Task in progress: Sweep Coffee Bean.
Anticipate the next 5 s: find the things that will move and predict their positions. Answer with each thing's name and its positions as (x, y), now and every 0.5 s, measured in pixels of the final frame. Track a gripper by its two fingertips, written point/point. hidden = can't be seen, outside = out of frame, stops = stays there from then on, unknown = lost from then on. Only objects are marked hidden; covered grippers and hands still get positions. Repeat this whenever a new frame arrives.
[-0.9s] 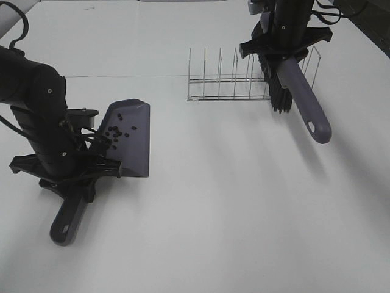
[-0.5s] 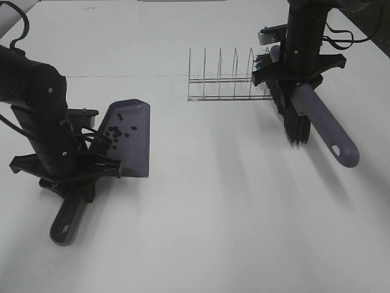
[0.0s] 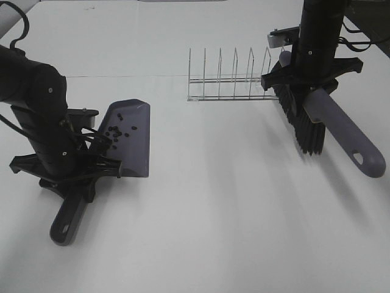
purple dustpan: (111, 156) (111, 156) (111, 156) (111, 156) (111, 156) (112, 156) (112, 156) (113, 156) (127, 152) (145, 148) (145, 153)
purple brush with black bristles: (321, 116) (321, 121) (318, 115) (311, 106) (299, 94) (290, 92) (282, 94) (277, 95) stops
coffee beans: (110, 139) (110, 139) (110, 139) (110, 139) (111, 139) (111, 139) (111, 139) (112, 139) (125, 135) (142, 133) (141, 138)
left gripper: (65, 198)/(90, 202) (65, 198)/(90, 202) (65, 198)/(90, 202) (65, 198)/(90, 202) (65, 198)/(90, 202) (65, 198)/(90, 202) (65, 198)/(90, 202) (65, 198)/(91, 202) (82, 194)/(108, 198) (101, 193)/(132, 193) (89, 173)/(132, 173)
right gripper: (296, 114)/(321, 106) (298, 120)/(322, 112) (296, 115)/(320, 108) (292, 105)/(316, 99) (282, 92)/(305, 87) (277, 78)/(306, 72) (275, 64)/(311, 57) (276, 37)/(319, 30) (289, 22)/(339, 18) (332, 56)/(369, 52) (373, 71)/(389, 67)

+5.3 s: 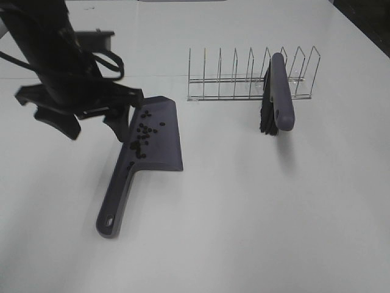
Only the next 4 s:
left gripper: (74, 139)/(124, 142) (5, 123)/(16, 125) outside outside outside outside outside outside outside

